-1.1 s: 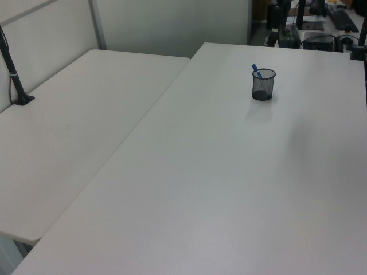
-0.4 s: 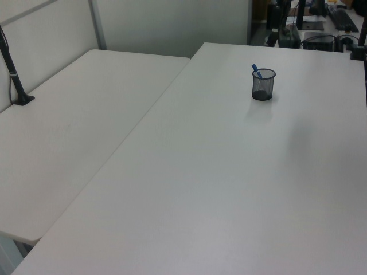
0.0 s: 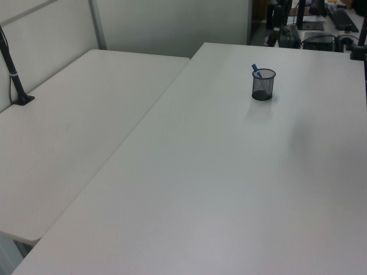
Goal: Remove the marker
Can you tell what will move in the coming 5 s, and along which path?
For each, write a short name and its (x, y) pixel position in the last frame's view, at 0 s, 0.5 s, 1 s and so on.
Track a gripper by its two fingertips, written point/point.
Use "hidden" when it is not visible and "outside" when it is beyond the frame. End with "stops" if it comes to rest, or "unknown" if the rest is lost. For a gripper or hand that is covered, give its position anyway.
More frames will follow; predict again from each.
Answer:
blue and white marker: (262, 80) (262, 80) (262, 80) (262, 80) (262, 80) (262, 80) (261, 74) (269, 48) (274, 58) (270, 90) (264, 120)
gripper: (282, 26)/(276, 37) (277, 28)/(273, 40) (276, 37)/(266, 48) (260, 55)/(250, 65) (255, 63)/(250, 68) (254, 65)/(248, 70) (251, 67)/(249, 69) (257, 31)/(255, 32) (266, 37)/(264, 39) (252, 93)/(251, 95) (243, 117)/(242, 120)

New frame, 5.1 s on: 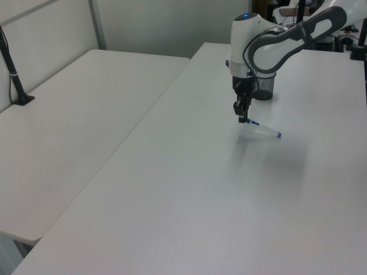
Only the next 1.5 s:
gripper: (244, 119)/(242, 122) (244, 108)/(235, 119) (263, 53)/(252, 62) (286, 31)/(274, 39)

